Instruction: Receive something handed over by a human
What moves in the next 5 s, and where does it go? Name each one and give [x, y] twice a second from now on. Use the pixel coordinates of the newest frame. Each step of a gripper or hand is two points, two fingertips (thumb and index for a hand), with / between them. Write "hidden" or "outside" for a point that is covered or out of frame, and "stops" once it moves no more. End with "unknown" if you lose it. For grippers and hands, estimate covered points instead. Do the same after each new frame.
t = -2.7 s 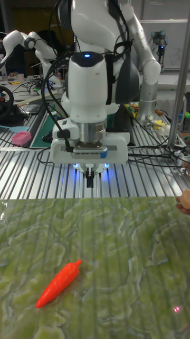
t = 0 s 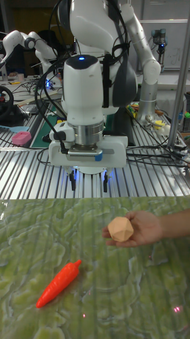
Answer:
peach faceted ball: [121, 229] [117, 208] [114, 195] [112, 196] [111, 211] [111, 221] hidden hidden hidden hidden hidden
robot gripper: [74, 190]/[105, 192] [81, 191]/[111, 194] [86, 191]/[115, 196] [88, 192]/[116, 200] [91, 203]/[121, 213] [94, 210]/[124, 220] [98, 218]/[123, 227] [102, 228]/[121, 235] [106, 238]/[120, 243] [110, 248]/[118, 251] [113, 253]/[118, 255]
human hand: [125, 217]/[102, 230] [123, 199]/[101, 208] [121, 188]/[100, 195] [119, 189]/[98, 196] [117, 202]/[96, 211] [115, 210]/[95, 220] outside outside outside outside outside

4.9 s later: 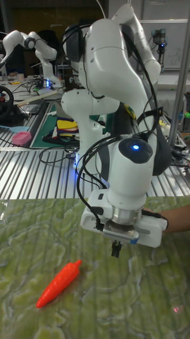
peach faceted ball: hidden hidden hidden hidden hidden [115, 219] [117, 223] [121, 228] [123, 229] [124, 230] [126, 230]
robot gripper: [113, 256]/[117, 257] [111, 243]/[120, 246] [108, 230]/[123, 234] [106, 217]/[126, 222] [103, 204]/[129, 210] [101, 191]/[132, 198] [103, 211]/[135, 218] [107, 236]/[140, 243] [106, 234]/[139, 243] [106, 232]/[138, 242] [107, 230]/[138, 241]
human hand: outside outside outside outside outside [119, 208]/[98, 220] [122, 212]/[101, 224] [126, 217]/[104, 229] [127, 218]/[106, 230] [129, 219]/[108, 231] [131, 218]/[110, 230]

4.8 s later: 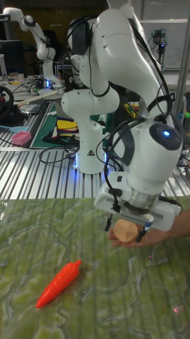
peach faceted ball: [126, 231] [128, 226] [131, 221] [132, 220] [131, 221] [131, 221] [131, 220] [128, 214] [125, 204] [114, 207] [110, 214]
robot gripper: [106, 231]/[138, 242] [109, 226]/[140, 237] [113, 220]/[143, 232] [116, 219]/[143, 230] [118, 221]/[142, 231] [119, 221]/[141, 230] [121, 221]/[139, 229] [119, 216]/[136, 223] [115, 206]/[133, 213] [104, 210]/[123, 216] [100, 219]/[120, 222]
human hand: [130, 219]/[109, 231] [132, 215]/[110, 227] [134, 210]/[112, 221] [135, 209]/[112, 220] [135, 211]/[113, 222] [136, 211]/[113, 222] [136, 212]/[114, 223] outside outside outside outside

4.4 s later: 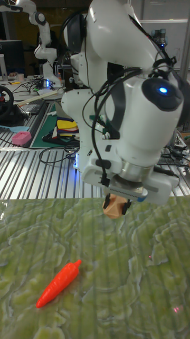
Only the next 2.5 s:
peach faceted ball: [115, 205] [111, 213] [106, 220] [104, 226] [102, 231] [101, 236]
robot gripper: [105, 208]/[123, 214] [101, 217]/[120, 221] [97, 226]/[117, 227] [95, 233]/[115, 232] [93, 238]/[113, 237] [92, 242]/[112, 242]

